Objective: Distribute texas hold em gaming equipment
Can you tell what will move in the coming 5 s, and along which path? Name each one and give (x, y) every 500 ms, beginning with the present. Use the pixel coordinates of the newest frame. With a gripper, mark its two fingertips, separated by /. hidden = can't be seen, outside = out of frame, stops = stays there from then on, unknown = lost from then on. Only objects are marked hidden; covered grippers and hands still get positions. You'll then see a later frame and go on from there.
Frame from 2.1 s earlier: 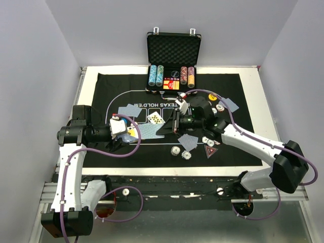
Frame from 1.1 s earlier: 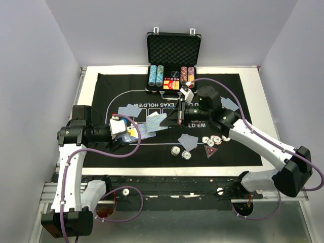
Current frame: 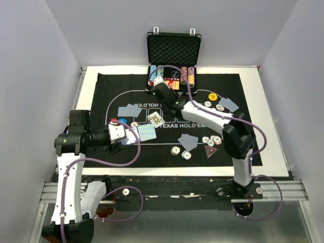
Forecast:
blue-backed playing card with red pips: hidden (164, 108) (171, 117) (169, 118) hidden hidden (169, 118) hidden hidden hidden hidden
robot's right gripper: (174, 98)/(174, 98) (165, 109)/(165, 109) (170, 121)/(170, 121) (163, 124)/(168, 119) (158, 123)/(165, 117) (164, 106)/(178, 105) (155, 121)/(162, 124) (144, 133)/(150, 135) (144, 133)/(150, 135) (149, 130)/(154, 132) (153, 129)/(155, 130)

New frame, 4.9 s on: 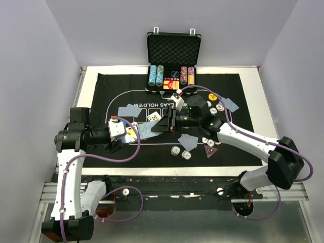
blue-backed playing card with yellow and red face: (149, 130) (151, 129) (155, 127) (157, 126) (158, 125) (158, 125) (157, 124) (167, 102) (184, 95) hidden hidden
blue-backed playing card: hidden (145, 131) (147, 130) (150, 130) (151, 129) (152, 129) (152, 129) (152, 129) (152, 130) stops
robot's right gripper: (152, 129)/(155, 131) (156, 128)/(157, 129) (159, 127)/(161, 128) (159, 125)/(161, 126) (161, 127)/(163, 128) (160, 125)/(162, 125) (160, 121)/(160, 121) (165, 106)/(165, 106) (184, 89)/(184, 89) (180, 101)/(180, 101) (179, 112)/(179, 112)

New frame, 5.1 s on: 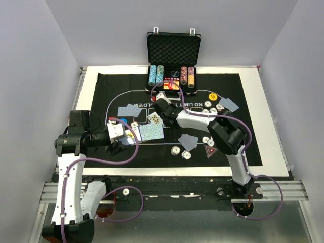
blue-backed playing card: (151, 132) (151, 132) (151, 132) (151, 132) (151, 131) (151, 127) (150, 126) (150, 126) (152, 124) (153, 124) (155, 125)
robot's right gripper: (178, 113)/(178, 113) (171, 119)/(173, 117) (163, 122)/(172, 117) (161, 104)/(175, 100) (170, 105)/(180, 109) (160, 117)/(167, 119) (151, 127)/(160, 128) (151, 128)/(158, 130) (154, 126)/(158, 127) (158, 127)/(159, 127) (161, 126)/(162, 126)

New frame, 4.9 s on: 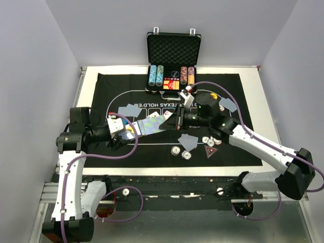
blue-backed playing card: (155, 125) (157, 126) (163, 121) (173, 114) (182, 116) (185, 116) (188, 117) stops
robot's right gripper: (160, 127)/(161, 127) (163, 127)/(164, 128) (166, 122)/(167, 122) (178, 114)/(178, 114) (187, 115)/(187, 115) (190, 115)/(191, 116) (193, 114)/(199, 117) (185, 117)/(189, 119) (188, 120)/(192, 122) (189, 114)/(193, 116) (185, 117)/(189, 117)

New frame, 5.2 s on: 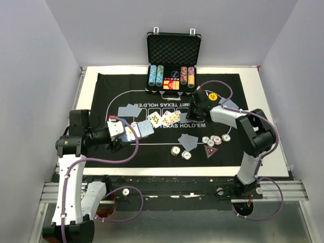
blue-backed playing card: (144, 129) (144, 129) (144, 129) (144, 129) (144, 129) (147, 125) (149, 124) (150, 123) (151, 123) (154, 120) (167, 113)
robot's right gripper: (187, 117)/(191, 118) (191, 121)/(197, 122) (164, 105)/(173, 107) (146, 123)/(155, 123) (143, 130)/(152, 131) (150, 125)/(158, 127) (153, 124)/(159, 125) (157, 119)/(161, 120) (158, 116)/(160, 117) (161, 115)/(161, 115) (175, 107)/(175, 107)

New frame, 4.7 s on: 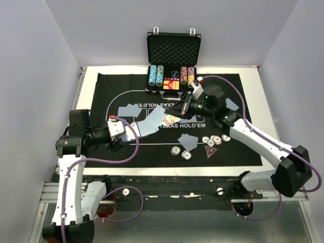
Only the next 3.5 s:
card box with protruding deck: (135, 132) (135, 132) (135, 132) (136, 133) (134, 137) (133, 142) (133, 146) (133, 150)
blue-backed playing card: (156, 117) (174, 110) (183, 118) (187, 120) stops
robot's left gripper: (126, 128)/(130, 143) (126, 128)/(130, 143) (126, 128)/(130, 143) (126, 131)/(131, 145) (123, 137)/(128, 149) (121, 142)/(126, 153) (120, 142)/(126, 159) (118, 122)/(127, 138)
robot's right gripper: (166, 111)/(166, 111) (183, 107)/(183, 107) (192, 117)/(192, 117) (195, 117)/(195, 117) (195, 113)/(199, 117) (194, 102)/(200, 108) (194, 103)/(200, 109) (194, 101)/(203, 109)

